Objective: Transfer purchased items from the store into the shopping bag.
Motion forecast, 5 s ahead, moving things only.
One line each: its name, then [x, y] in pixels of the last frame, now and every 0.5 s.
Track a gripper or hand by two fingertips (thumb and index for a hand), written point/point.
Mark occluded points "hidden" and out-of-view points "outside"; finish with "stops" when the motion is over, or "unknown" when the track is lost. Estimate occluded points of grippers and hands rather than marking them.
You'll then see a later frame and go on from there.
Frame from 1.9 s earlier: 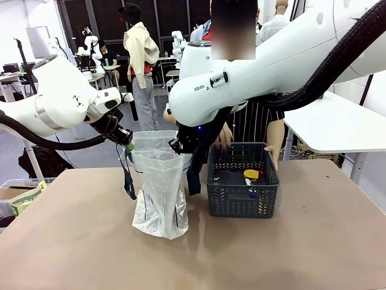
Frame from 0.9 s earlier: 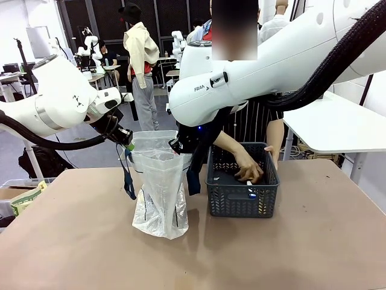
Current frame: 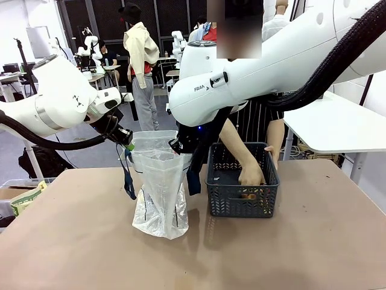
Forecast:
yellow tape measure: [252, 189] [246, 185] [239, 162] hidden [162, 130] hidden hidden hidden hidden hidden hidden
yellow utility knife: [263, 201] [252, 194] [249, 169] hidden [166, 138] hidden hidden hidden hidden hidden hidden
hand on the left: [262, 189]/[253, 198] [253, 187]/[249, 197] [249, 161]/[247, 173] outside [169, 136]/[160, 145] [168, 149]/[159, 155] [223, 145]/[220, 153] [233, 180]/[227, 186] [230, 175]/[226, 181] [228, 141]/[225, 144] outside

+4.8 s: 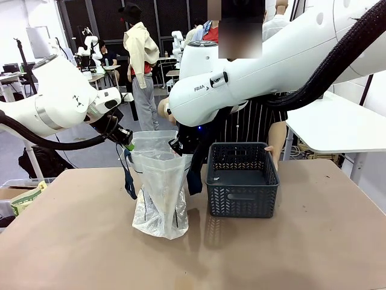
dark gray plastic basket: [242, 181] [242, 181] [242, 181] [243, 176] [244, 174] [247, 170] [264, 151] [292, 127] [301, 115] [316, 115] [332, 118]
hand on the left: outside [167, 152]/[156, 158] outside [215, 146]/[207, 163] [215, 145]/[208, 166] [216, 143]/[212, 165] [226, 135]/[232, 147] [255, 115]/[271, 121] [275, 106]/[292, 115] [295, 107]/[312, 114] [314, 109]/[333, 115]
hand on the right: [265, 149]/[276, 168] [265, 149]/[276, 168] [265, 149]/[276, 168] [261, 145]/[274, 159] [260, 143]/[273, 158] [261, 139]/[272, 151] [265, 126]/[271, 128] outside outside outside [303, 101]/[310, 101]
robot's left gripper: [132, 149]/[132, 149] [132, 149]/[132, 149] [132, 149]/[132, 149] [132, 149]/[132, 149] [132, 149]/[132, 149] [137, 149]/[135, 148] [150, 145]/[139, 146] [157, 140]/[144, 144] [156, 137]/[146, 144] [157, 136]/[148, 144] [159, 140]/[149, 147]
robot's right gripper: [187, 163]/[187, 163] [187, 163]/[187, 163] [187, 163]/[187, 163] [187, 163]/[187, 163] [187, 163]/[187, 163] [187, 163]/[186, 163] [180, 163]/[180, 163] [173, 163]/[173, 163] [167, 165]/[166, 165] [155, 166]/[155, 166] [151, 167]/[151, 167]

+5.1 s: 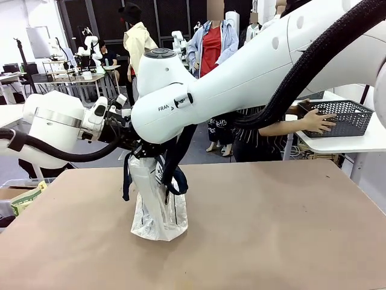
white shopping bag with navy handles: [157, 186] [156, 186] [156, 186] [155, 186] [155, 185] [155, 185] [156, 185] [156, 185] [156, 185] [156, 185] [126, 178]
hand on the left: [318, 110]/[337, 115] [320, 110]/[338, 115] [323, 111]/[340, 116] [325, 111]/[341, 117] [325, 111]/[341, 117] [325, 111]/[341, 117] [325, 111]/[341, 117] [326, 111]/[340, 118] [326, 115]/[340, 124] [323, 115]/[335, 125] outside
hand on the right: [303, 101]/[310, 101] [306, 102]/[313, 102] [309, 102]/[315, 102] [311, 103]/[317, 103] outside outside outside outside outside [296, 98]/[301, 89] [303, 95]/[310, 89]
robot's left gripper: [159, 140]/[150, 148] [160, 143]/[151, 150] [160, 145]/[156, 148] [159, 147]/[158, 148] [159, 147]/[159, 148] [160, 149]/[159, 149] [159, 149]/[159, 150] [159, 149]/[159, 149] [161, 149]/[160, 149] [160, 147]/[160, 148] [138, 131]/[138, 131]
robot's right gripper: [151, 167]/[151, 167] [151, 167]/[151, 167] [152, 166]/[151, 166] [151, 166]/[151, 166] [154, 163]/[153, 163] [166, 155]/[159, 158] [186, 135]/[164, 140] [250, 118]/[222, 121] [320, 131]/[289, 130] [321, 139]/[290, 135] [322, 135]/[291, 131]

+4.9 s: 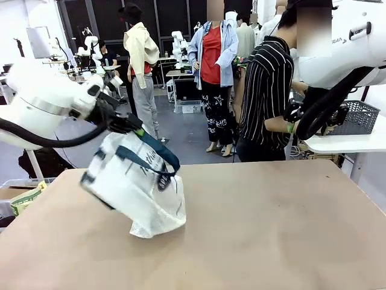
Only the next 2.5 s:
white shopping bag with navy handles: [138, 182] [81, 164] [44, 163] [31, 186] [42, 188] [42, 188]
robot's left gripper: [146, 136]/[145, 136] [99, 115]/[98, 115] [45, 102]/[44, 103] [30, 131]/[29, 132] [44, 119]/[32, 121] [93, 103]/[71, 105]

